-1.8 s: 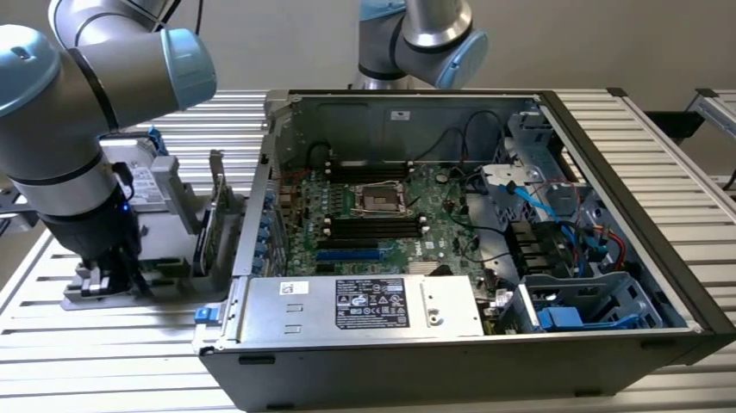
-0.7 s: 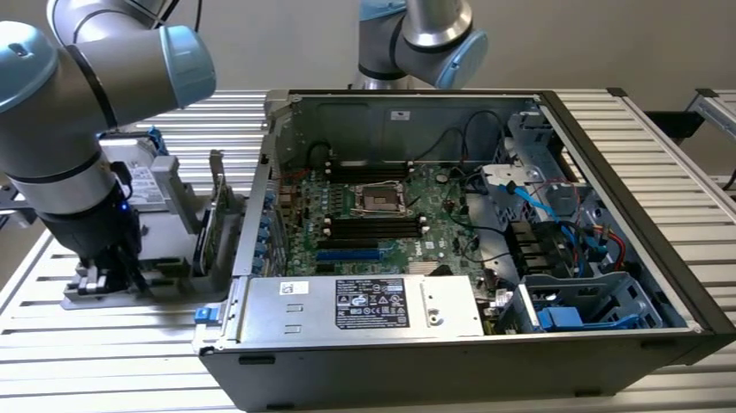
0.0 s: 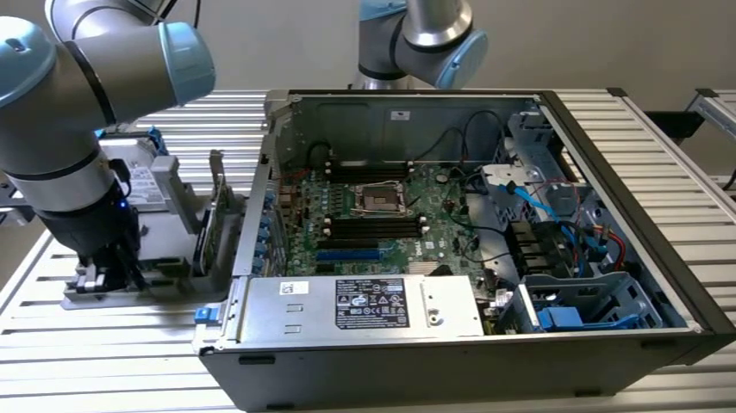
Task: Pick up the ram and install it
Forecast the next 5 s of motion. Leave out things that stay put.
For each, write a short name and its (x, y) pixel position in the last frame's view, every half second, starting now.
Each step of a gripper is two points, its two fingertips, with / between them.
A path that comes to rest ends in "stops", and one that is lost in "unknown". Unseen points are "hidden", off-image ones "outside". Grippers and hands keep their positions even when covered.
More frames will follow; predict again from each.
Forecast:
green RAM stick: (125, 283) (122, 280) (118, 277) (112, 272) (105, 266) (101, 257) (99, 248) (101, 235) (104, 222) (108, 208) (115, 192)
gripper: (133, 285)/(132, 288) (131, 283)/(130, 285) (128, 279)/(127, 281) (123, 274)/(123, 277) (117, 266)/(116, 269) (113, 258)/(112, 260) (112, 248)/(111, 251) (115, 236)/(113, 238) (119, 223)/(118, 225) (127, 208)/(125, 211) (134, 193)/(133, 195)

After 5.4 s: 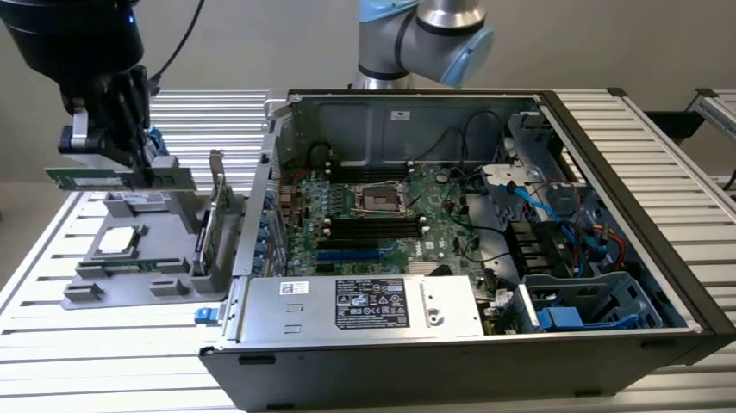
green RAM stick: (121, 179) (131, 163) (146, 153) (168, 151) (191, 150) (215, 149) (241, 149) (266, 149) (292, 153) (317, 157) (341, 160)
gripper: (141, 179)/(140, 182) (151, 163)/(150, 166) (166, 152)/(165, 154) (188, 150)/(187, 153) (212, 150)/(211, 152) (236, 149)/(235, 152) (260, 149)/(259, 151) (284, 149)/(283, 151) (308, 153)/(308, 155) (332, 159)/(332, 161) (355, 161)/(355, 163)

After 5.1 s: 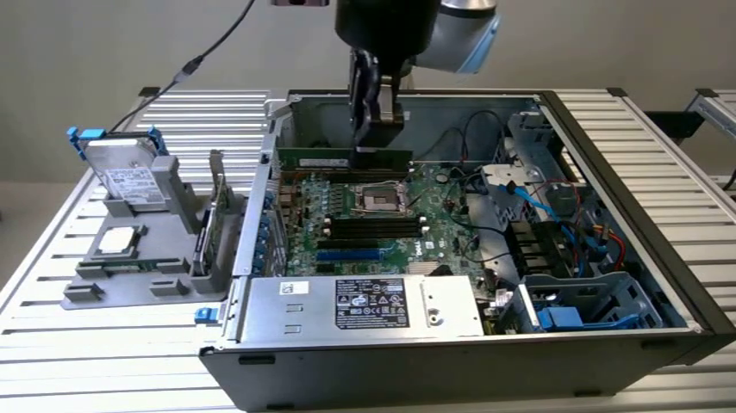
green RAM stick: (346, 161) (362, 159) (377, 157) (390, 156) (389, 159) (387, 165) (385, 177) (383, 181) (383, 183) (382, 186) (380, 189)
gripper: (359, 161)/(359, 163) (380, 160)/(380, 162) (398, 158)/(398, 160) (401, 156)/(402, 158) (400, 159)/(401, 161) (398, 166)/(398, 168) (396, 177)/(397, 179) (396, 182)/(396, 184) (396, 184)/(396, 186) (393, 186)/(393, 188) (390, 189)/(390, 191)

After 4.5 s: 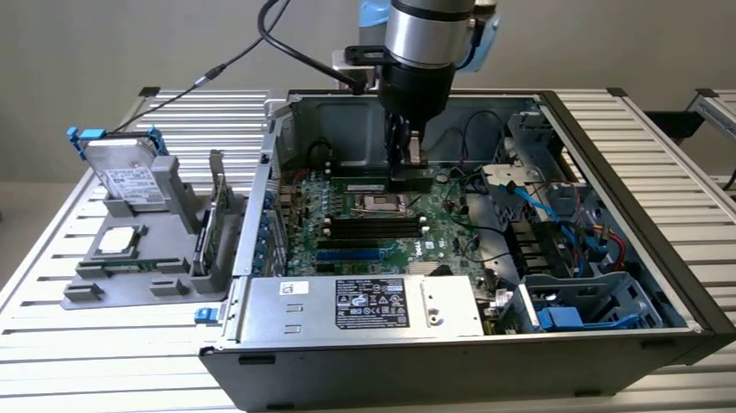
green RAM stick: (382, 186) (380, 189) (379, 193) (378, 198) (378, 203) (378, 208) (378, 213) (378, 216) (377, 219) stops
gripper: (393, 186)/(393, 188) (390, 189)/(390, 191) (390, 193)/(390, 195) (389, 198)/(390, 200) (389, 203)/(390, 204) (389, 207)/(389, 209) (389, 211)/(389, 213) (388, 216)/(389, 218) (389, 218)/(389, 220) stops

